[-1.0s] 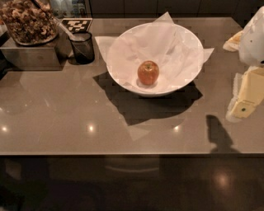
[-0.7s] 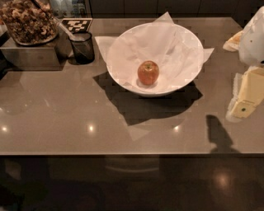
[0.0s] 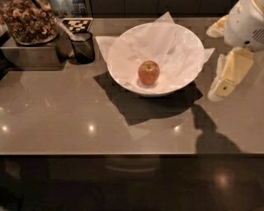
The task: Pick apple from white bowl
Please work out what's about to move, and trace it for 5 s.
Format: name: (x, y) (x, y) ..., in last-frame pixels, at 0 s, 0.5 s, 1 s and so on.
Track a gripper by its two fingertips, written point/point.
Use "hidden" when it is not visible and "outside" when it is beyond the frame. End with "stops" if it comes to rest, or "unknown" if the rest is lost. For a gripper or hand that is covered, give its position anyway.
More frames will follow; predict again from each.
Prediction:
robot gripper: (213, 98)/(208, 33) (205, 90)/(204, 30) (197, 82)/(199, 27) (184, 75)/(193, 32) (181, 71)/(189, 38) (178, 70)/(183, 41) (169, 72)/(174, 42) (163, 75)/(168, 47) (156, 78)/(160, 52) (149, 82)/(155, 56) (145, 84)/(150, 58)

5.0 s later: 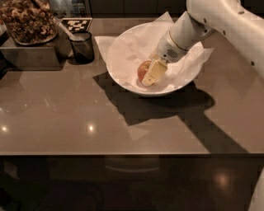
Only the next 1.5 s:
red apple: (148, 73) (150, 72) (153, 73) (157, 63)
robot gripper: (145, 84)/(150, 58) (147, 83)/(152, 62) (150, 84)/(155, 62) (156, 75)/(161, 51)

